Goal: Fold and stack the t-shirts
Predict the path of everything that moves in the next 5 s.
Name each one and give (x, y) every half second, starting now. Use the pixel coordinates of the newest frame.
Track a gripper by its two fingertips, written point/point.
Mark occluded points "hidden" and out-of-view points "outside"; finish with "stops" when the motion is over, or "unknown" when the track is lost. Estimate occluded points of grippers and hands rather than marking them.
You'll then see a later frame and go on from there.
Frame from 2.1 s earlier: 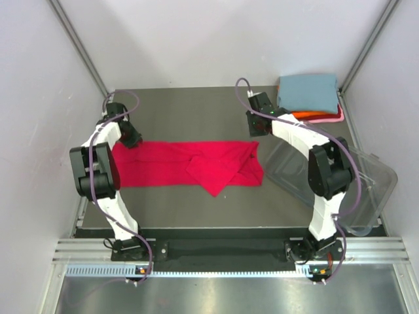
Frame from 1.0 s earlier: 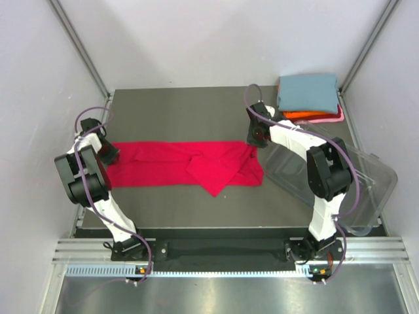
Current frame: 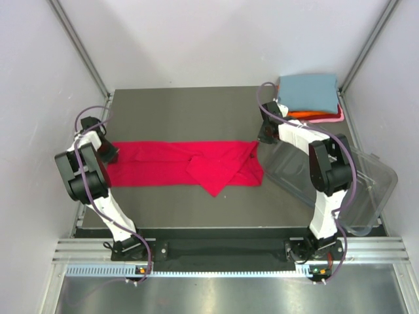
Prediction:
robot's left gripper: (115, 162)/(116, 161) (108, 156)/(110, 154) (110, 158)/(114, 155) (112, 158)/(115, 155) (114, 157)/(118, 154) (115, 158)/(118, 154) (115, 158)/(118, 155) (113, 156)/(115, 153) (113, 156)/(115, 153) (132, 135)/(136, 132) (184, 162)/(188, 159)
robot's right gripper: (263, 141)/(263, 141) (262, 140)/(264, 141) (261, 144)/(266, 146) (257, 144)/(263, 146) (252, 146)/(257, 149) (250, 150)/(255, 153) (251, 147)/(253, 149) (257, 141)/(257, 141) (257, 141)/(257, 141) (257, 133)/(262, 134) (224, 177)/(230, 173)

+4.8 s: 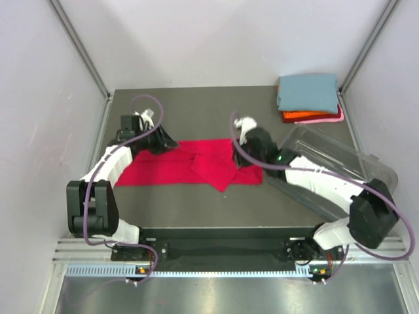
robot's left gripper: (175, 148)/(179, 145) (190, 165)/(194, 163) (189, 169)/(193, 167) (190, 169)/(193, 167) (191, 168)/(194, 166) (191, 164)/(191, 164) (188, 161)/(189, 161) (186, 161)/(187, 160) (193, 163)/(195, 163) (193, 169)/(193, 169) (197, 168)/(197, 168)
robot's right gripper: (234, 157)/(240, 154) (212, 192)/(219, 186) (217, 192)/(223, 187) (218, 192)/(222, 188) (218, 190)/(221, 188) (222, 188)/(222, 188) (227, 177)/(227, 177) (235, 162)/(235, 162) (236, 158)/(236, 158) stops

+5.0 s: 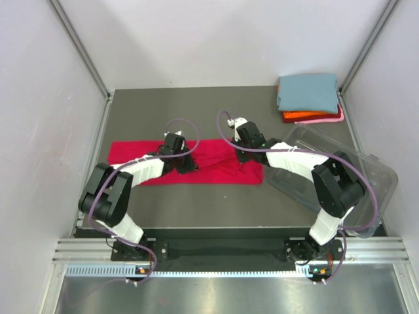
robot's left gripper: (198, 169)/(198, 169) (204, 162)/(204, 162) (205, 155)/(205, 155) (205, 152)/(205, 151) (204, 148)/(205, 147) (203, 154)/(204, 153) (202, 149)/(204, 149) (178, 137)/(180, 136) (164, 143)/(165, 143) (156, 143)/(157, 142) (149, 142)/(150, 141)
robot's right gripper: (239, 156)/(239, 156) (239, 155)/(239, 155) (239, 157)/(239, 157) (240, 156)/(240, 156) (240, 156)/(244, 155) (240, 156)/(242, 155) (245, 158)/(250, 158) (255, 136)/(261, 138) (255, 141)/(255, 142) (253, 139)/(253, 139) (250, 133)/(250, 133)

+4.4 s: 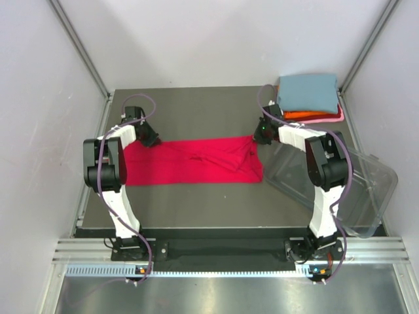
red t-shirt: (187, 161) (186, 158) (185, 156) (186, 151) (187, 147) (187, 147) (187, 147) (187, 147) (188, 146) (193, 143) (194, 141)
robot's left gripper: (159, 143)/(160, 142) (150, 142)/(151, 141) (134, 138)/(135, 137) (148, 144)/(149, 142) (153, 158)/(155, 157) (151, 173)/(152, 172) (150, 173)/(150, 173) (143, 177)/(143, 177) (143, 170)/(144, 169) (153, 168)/(153, 167) (154, 172)/(155, 171)
robot's right gripper: (254, 141)/(254, 141) (250, 134)/(250, 134) (245, 127)/(245, 127) (238, 111)/(238, 111) (240, 106)/(245, 108) (254, 109)/(256, 110) (259, 132)/(260, 132) (259, 129)/(259, 130) (260, 124)/(260, 124) (265, 114)/(265, 114) (269, 110)/(270, 111)

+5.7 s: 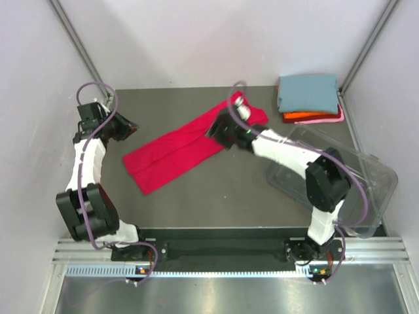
red t-shirt: (194, 141) (194, 141) (194, 141) (194, 141) (194, 142) (193, 143) (192, 146) (190, 149) stops
robot's left gripper: (136, 128)/(137, 125) (139, 132)/(141, 129) (141, 171)/(145, 166) (137, 196)/(141, 190) (140, 199)/(143, 192) (143, 193)/(145, 190) (144, 199)/(144, 199) (148, 208)/(148, 208) (142, 201)/(143, 200) (144, 192)/(144, 190) (140, 172)/(140, 170)
robot's right gripper: (207, 133)/(217, 139) (184, 164)/(192, 170) (229, 139)/(238, 145) (247, 136)/(255, 142) (248, 137)/(256, 142) (248, 136)/(256, 142) (249, 137)/(258, 144) (253, 123)/(262, 129) (259, 117)/(265, 121) (262, 121)/(268, 125) (262, 121)/(266, 124)

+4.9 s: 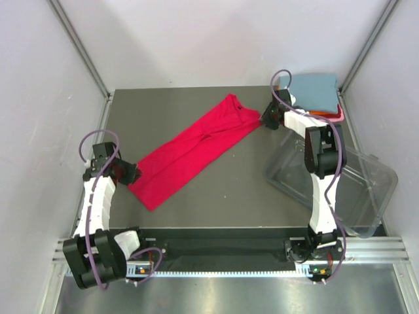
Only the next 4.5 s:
red t-shirt: (190, 152) (190, 151) (194, 148) (200, 144) stops
robot's left gripper: (140, 174)/(141, 173) (137, 159)/(138, 157) (140, 159)/(141, 158) (139, 167)/(142, 164) (139, 174)/(141, 172) (129, 160)/(134, 156) (144, 150)/(148, 145) (147, 163)/(152, 158) (148, 163)/(153, 158) (151, 162)/(155, 159)
robot's right gripper: (261, 122)/(266, 125) (264, 120)/(264, 120) (264, 113)/(264, 113) (268, 106)/(268, 106) (261, 98)/(269, 102) (211, 147)/(222, 151) (176, 191)/(184, 197) (170, 201)/(178, 208) (173, 200)/(179, 208) (170, 200)/(174, 206)

